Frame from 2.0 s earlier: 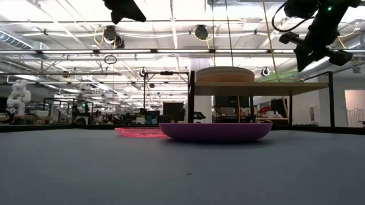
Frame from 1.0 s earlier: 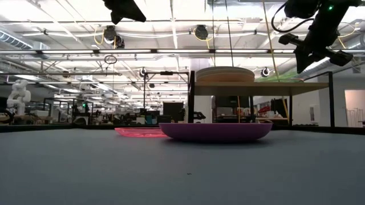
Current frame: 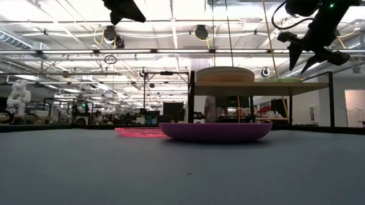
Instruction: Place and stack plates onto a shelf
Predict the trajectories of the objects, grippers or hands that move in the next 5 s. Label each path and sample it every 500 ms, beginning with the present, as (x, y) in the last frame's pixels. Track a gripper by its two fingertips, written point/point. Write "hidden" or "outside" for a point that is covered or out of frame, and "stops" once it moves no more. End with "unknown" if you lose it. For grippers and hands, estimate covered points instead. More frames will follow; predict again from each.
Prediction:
purple plate: (216, 132) (216, 132) (216, 132) (216, 132) (216, 132) (216, 132) (216, 132) (207, 132) (206, 131) (202, 103) (196, 69)
robot's left gripper: (145, 22)/(145, 22) (144, 23)/(144, 23) (138, 29)/(138, 28) (133, 26)/(133, 26) (131, 23)/(131, 23) (127, 14)/(127, 14) (125, 14)/(130, 4) (142, 11)/outside (150, 34)/(156, 25) (142, 47)/(149, 39) (147, 57)/(164, 39)
robot's right gripper: (291, 70)/(299, 74) (272, 60)/(280, 66) (257, 50)/(265, 57) (242, 48)/(250, 57) (247, 69)/(259, 78) (262, 95)/(276, 104) (274, 126)/(288, 135) (256, 115)/(268, 125) (247, 133)/(256, 142) (249, 124)/(250, 124) (239, 96)/(239, 96)

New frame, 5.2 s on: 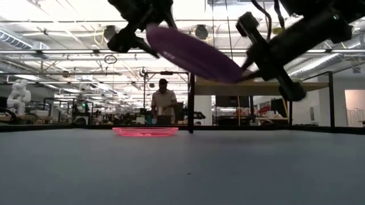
purple plate: (193, 55) (194, 59) (194, 61) (197, 53) (201, 37) (201, 24) (202, 11) (198, 3) (189, 3) (200, 12) (210, 21)
robot's left gripper: (158, 57)/(177, 35) (158, 59)/(178, 40) (157, 58)/(169, 48) (160, 56)/(163, 53) (165, 40)/(167, 37) (174, 22)/(175, 19) (182, 16)/(183, 13) (179, 24)/(180, 21) (175, 23)/(176, 21) (174, 14)/(174, 12) (191, 22)/(192, 20)
robot's right gripper: (230, 83)/(230, 83) (230, 84)/(230, 84) (230, 85)/(231, 86) (229, 82)/(231, 85) (227, 47)/(235, 64) (234, 7)/(241, 33) outside/(241, 4) outside/(242, 7) outside/(242, 9) outside/(242, 14) outside/(242, 17)

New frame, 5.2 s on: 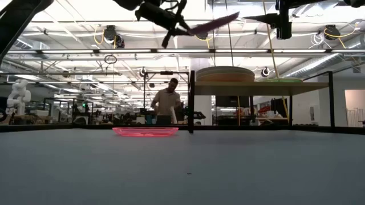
purple plate: (214, 24) (206, 44) (199, 63) (197, 64) (205, 48) (219, 42) (226, 54) (226, 61) (225, 66) (224, 69) (223, 69)
robot's left gripper: (194, 33)/(195, 31) (182, 56)/(183, 54) (179, 63)/(181, 61) (178, 65)/(179, 64) (183, 58)/(185, 56) (200, 48)/(201, 46) (205, 61)/(206, 59) (203, 69)/(204, 67) (202, 74)/(203, 73) (200, 76)/(206, 70) (197, 73)/(202, 67)

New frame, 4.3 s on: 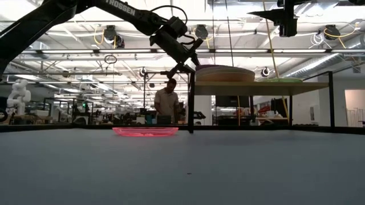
robot's left gripper: (201, 75)/(205, 71) (199, 73)/(204, 67) (193, 69)/(198, 64) (198, 69)/(198, 68) (200, 73)/(200, 73) (196, 78)/(197, 77) (188, 67)/(188, 67) (174, 69)/(174, 69) (150, 81)/(150, 81) (118, 112)/(123, 109) (115, 125)/(121, 121)
robot's right gripper: outside/(245, 12) outside/(245, 12) outside/(245, 12) outside/(246, 15) outside/(246, 15) outside/(246, 15) (245, 18)/(252, 41) (244, 26)/(252, 46) stops

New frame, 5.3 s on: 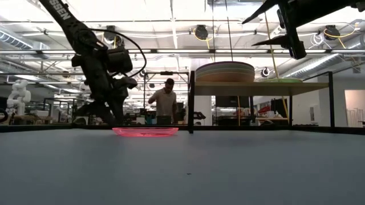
translucent pink plate: (145, 132) (145, 132) (145, 132) (147, 130) (150, 128) (153, 123) (161, 97) (168, 70) (172, 54) stops
robot's left gripper: (115, 128)/(122, 124) (112, 133)/(119, 129) (117, 131)/(124, 127) (116, 132)/(123, 128) (120, 131)/(121, 130) (128, 123)/(128, 123) (136, 90)/(136, 90) (146, 70)/(146, 70) (148, 67)/(148, 67) stops
robot's right gripper: (244, 24)/(251, 44) (244, 24)/(251, 44) (244, 23)/(251, 44) (244, 23)/(251, 44) (244, 23)/(251, 44) (243, 22)/(250, 43) (241, 19)/(247, 39) (213, 25)/(219, 39) (207, 25)/(213, 43) (194, 34)/(201, 53) (193, 42)/(198, 56)

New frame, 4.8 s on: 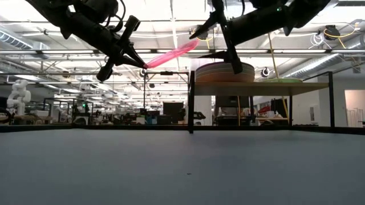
translucent pink plate: (172, 54) (174, 53) (176, 52) (176, 55) (173, 118) (172, 133) stops
robot's left gripper: (148, 68)/(148, 68) (150, 64)/(150, 64) (151, 62)/(151, 62) (151, 62)/(151, 60) (149, 66)/(151, 61) (120, 98)/(123, 94) (118, 106)/(122, 103) stops
robot's right gripper: (192, 39)/(197, 57) (193, 44)/(197, 55) (194, 45)/(197, 54) (194, 47)/(197, 53) (195, 50)/(197, 54) (209, 78)/(212, 82) (208, 112)/(217, 121) (207, 122)/(219, 133) (203, 132)/(212, 140) (207, 136)/(208, 137) (208, 114)/(208, 114)

